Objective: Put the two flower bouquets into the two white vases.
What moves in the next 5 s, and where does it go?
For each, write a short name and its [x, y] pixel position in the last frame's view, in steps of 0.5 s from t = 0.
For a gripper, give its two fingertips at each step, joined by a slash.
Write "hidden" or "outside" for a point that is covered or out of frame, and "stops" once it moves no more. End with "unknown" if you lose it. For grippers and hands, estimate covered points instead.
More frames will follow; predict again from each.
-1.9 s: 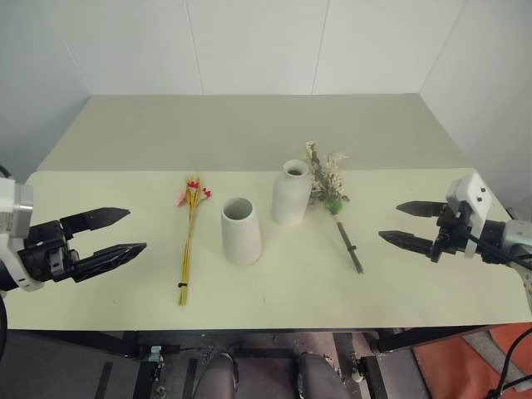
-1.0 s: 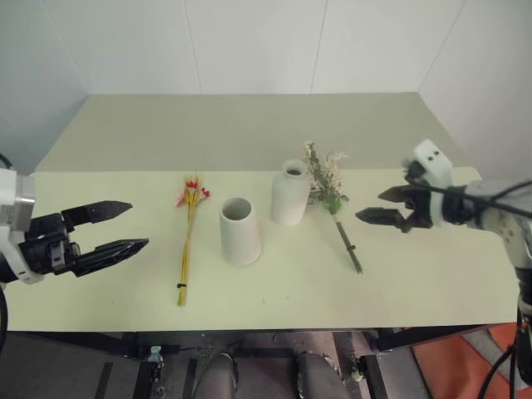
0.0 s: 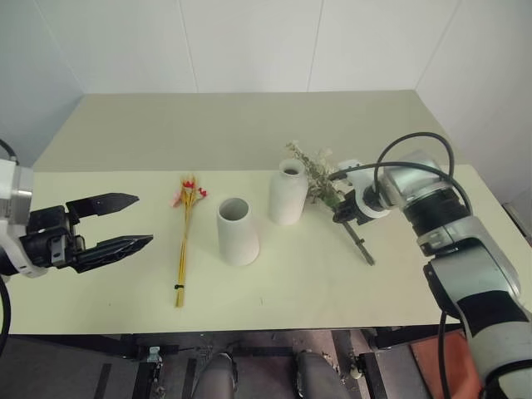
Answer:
white and pink dried bouquet: [327, 193] [386, 83] [344, 29] [319, 33] [309, 57] [294, 86] [294, 93] [297, 93] [292, 82] [278, 101] [273, 112]
left gripper: [140, 199]/[154, 237] [137, 189]/[149, 231] [133, 170]/[145, 214] [133, 172]/[145, 215] [133, 176]/[145, 218] [134, 178]/[147, 220] [134, 181]/[148, 222] [134, 181]/[149, 223] [133, 183]/[149, 225] [132, 187]/[149, 227] [124, 211]/[148, 238]
right gripper: [337, 213]/[333, 219] [367, 133]/[364, 137] [322, 66]/[317, 68] [300, 70]/[294, 72] [292, 102]/[286, 106] [294, 129]/[274, 139] [302, 148]/[280, 162] [295, 138]/[270, 146] [286, 119]/[274, 123] [299, 149]/[287, 158] [326, 163]/[317, 188]

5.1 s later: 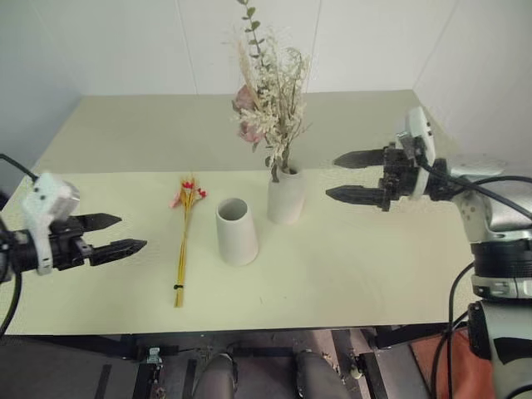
yellow bouquet with red flowers: [185, 234] [185, 234] [176, 232] [131, 140] [156, 48] [235, 77] [311, 121] [301, 252] [299, 278] stops
left gripper: [122, 219]/[147, 242] [182, 244]/[187, 248] [175, 236]/[178, 239] [135, 166]/[136, 170] [166, 66]/[171, 70] [210, 107]/[217, 118] [237, 139]/[250, 160] [231, 140]/[246, 167] [223, 169]/[230, 205] [250, 215]/[254, 256] [292, 233]/[299, 272]
right gripper: [333, 162]/[325, 192] [331, 161]/[333, 204] [333, 164]/[338, 207] [334, 168]/[338, 209] [338, 174]/[340, 212] [343, 174]/[344, 214] [347, 175]/[347, 216] [340, 191]/[339, 227] [340, 205]/[337, 235] [349, 196]/[346, 227] [349, 193]/[347, 223]

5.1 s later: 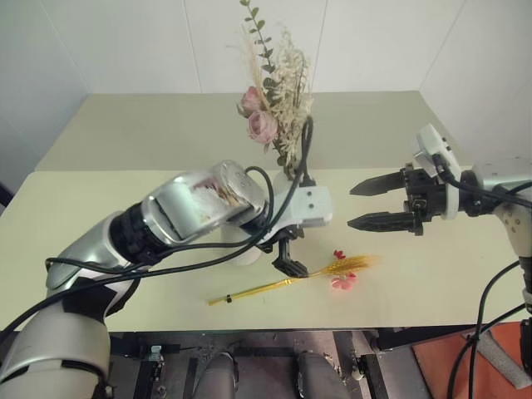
yellow bouquet with red flowers: [299, 278] [299, 278] [300, 278] [303, 277] [318, 259] [361, 189] [352, 147] [297, 54] [240, 23] [220, 62] [229, 113]
left gripper: [301, 236]/[308, 275] [296, 253]/[300, 289] [292, 263]/[296, 293] [288, 273]/[291, 288] [296, 255]/[298, 260] [330, 199]/[333, 205] [320, 165]/[323, 171] [302, 65]/[305, 69] [249, 32]/[252, 36] [230, 83]/[235, 87] [226, 137]/[235, 147]
right gripper: [349, 192]/[347, 223] [355, 194]/[354, 227] [370, 204]/[376, 242] [377, 205]/[384, 243] [382, 203]/[388, 242] [397, 191]/[398, 227] [407, 178]/[404, 210] [396, 181]/[395, 212] [388, 179]/[388, 211] [385, 183]/[386, 215] [382, 186]/[382, 217]

